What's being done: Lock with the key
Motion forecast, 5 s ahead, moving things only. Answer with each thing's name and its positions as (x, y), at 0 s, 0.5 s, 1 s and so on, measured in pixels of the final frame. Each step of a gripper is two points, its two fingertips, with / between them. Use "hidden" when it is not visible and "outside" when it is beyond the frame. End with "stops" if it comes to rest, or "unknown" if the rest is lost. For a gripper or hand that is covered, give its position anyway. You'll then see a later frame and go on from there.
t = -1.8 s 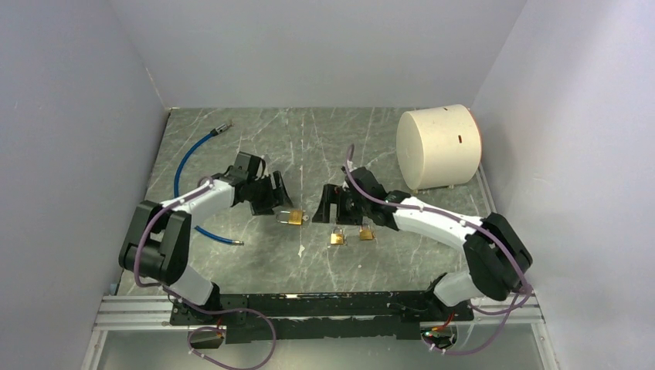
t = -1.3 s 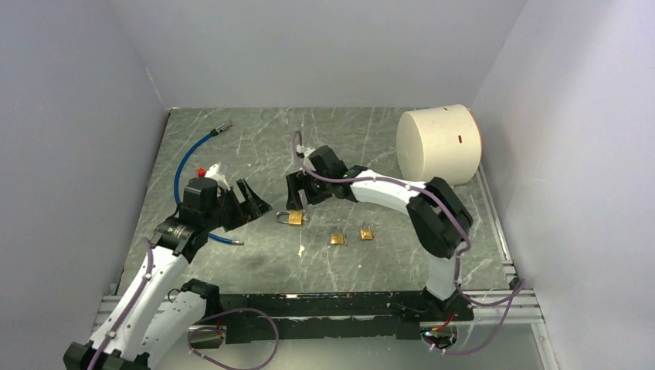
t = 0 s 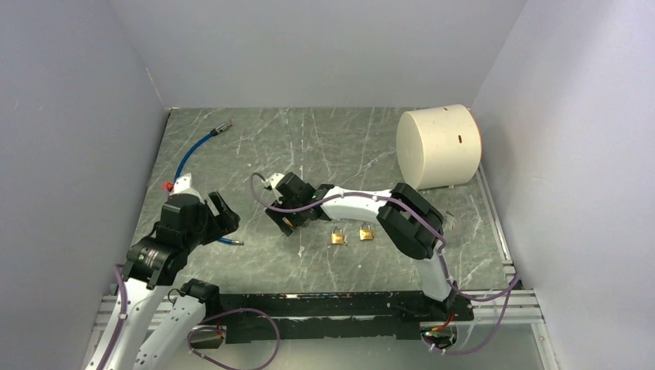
large brass padlock: (286, 221) hidden hidden hidden (290, 224) (296, 227) (299, 230) (297, 232) (294, 232) (291, 230) (291, 225)
robot's left gripper: (213, 226)/(237, 216) (209, 226)/(232, 215) (209, 226)/(232, 215) (212, 226)/(237, 214) (250, 220)/(270, 212) (283, 218)/(291, 213) (291, 221)/(295, 218) (293, 222)/(295, 221) (293, 219)/(294, 219) (292, 217)/(292, 217) (289, 212)/(289, 212)
robot's right gripper: (283, 230)/(299, 214) (285, 231)/(298, 218) (285, 228)/(297, 219) (294, 236)/(307, 228) (289, 232)/(300, 225) (297, 237)/(308, 230) (300, 240)/(311, 232) (298, 241)/(308, 233) (294, 240)/(304, 233) (285, 239)/(296, 231) (291, 236)/(296, 233)

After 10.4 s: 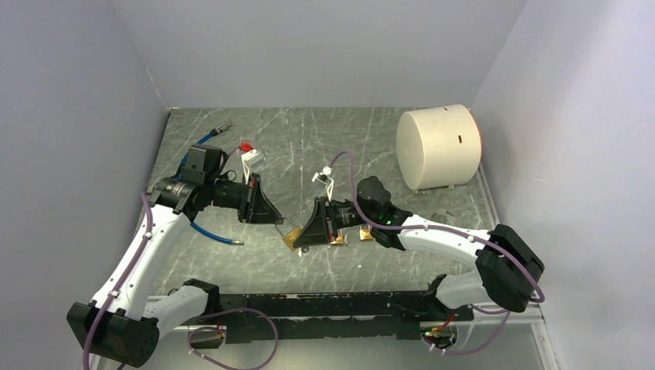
robot's left gripper: (283, 219)/(283, 220) (284, 220)/(284, 220) (286, 219)/(286, 219) (288, 221)/(289, 221) (292, 217)/(293, 217) (293, 213)/(293, 213) (294, 214)/(295, 214) (294, 216)/(294, 216) stops
robot's right gripper: (294, 244)/(294, 243) (294, 243)/(294, 242) (295, 241)/(296, 240) (297, 241)/(298, 240) (299, 237)/(300, 237) (300, 234)/(301, 234) stops

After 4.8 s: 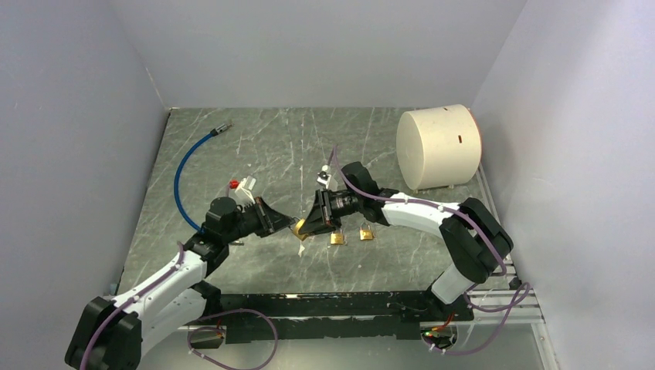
large brass padlock: (299, 228) (300, 228) (299, 229) (298, 230) (297, 231) (297, 227) (297, 225) (293, 223) (297, 219) (300, 215) (303, 211)
small silver key: hidden hidden hidden hidden (309, 243) (306, 241) (306, 240) (303, 238) (304, 234) (306, 230) (309, 227)
robot's left gripper: (295, 221)/(296, 221) (297, 220)/(298, 220) (298, 226)/(298, 226) (300, 222)/(300, 222) (295, 222)/(296, 222) (295, 216)/(299, 216) (297, 216)/(297, 216) (290, 214)/(291, 214) (284, 205)/(289, 204) (290, 207)/(292, 207) (285, 202)/(289, 203)
robot's right gripper: (299, 232)/(301, 233) (300, 231)/(302, 233) (301, 236)/(303, 237) (302, 234)/(304, 235) (298, 238)/(299, 238) (297, 235)/(299, 235) (297, 233)/(299, 233) (292, 231)/(294, 230) (292, 224)/(293, 223) (295, 220)/(296, 220) (300, 218)/(302, 218)

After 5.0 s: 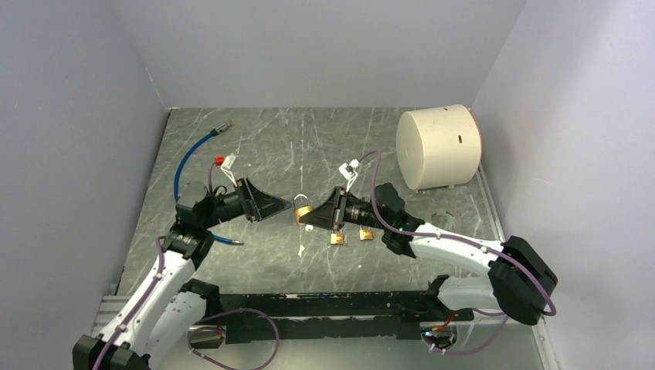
large brass padlock: (303, 211) (294, 214) (291, 214) stops
small silver key: (309, 227) (301, 229) (298, 229) stops
robot's right gripper: (300, 219)/(301, 219) (292, 222)/(293, 222) (289, 221)/(290, 220) (293, 221)/(295, 219) (298, 229)/(299, 228) (297, 229)/(298, 228) (297, 227)/(297, 227) (296, 228)/(297, 228) (295, 228)/(295, 228) (293, 232)/(293, 232) (296, 234)/(296, 234)

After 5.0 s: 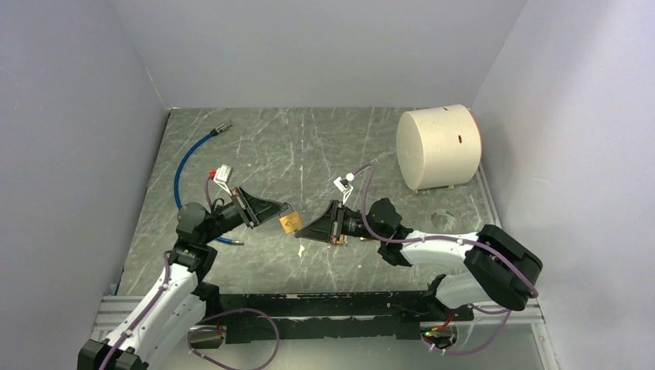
large brass padlock: (290, 219) (292, 221) (291, 221) (288, 216) (287, 218) (292, 232) (297, 243) stops
small silver key: (297, 234) (298, 236) (299, 238) (303, 245) (311, 252) (313, 252) (315, 251) (314, 251) stops
robot's left gripper: (285, 204)/(285, 203) (286, 206)/(286, 206) (287, 206)/(287, 206) (282, 199)/(282, 199) (281, 208)/(281, 207) (291, 225)/(291, 224) (297, 232)/(298, 232) (298, 233)/(299, 233) (296, 234)/(300, 232) (288, 233)/(302, 227) (280, 226)/(297, 221)
robot's right gripper: (296, 235)/(296, 235) (299, 236)/(299, 236) (300, 241)/(300, 241) (305, 254)/(305, 254) (317, 251)/(317, 251) (323, 254)/(323, 254) (317, 254)/(317, 254) (315, 255)/(315, 255) stops

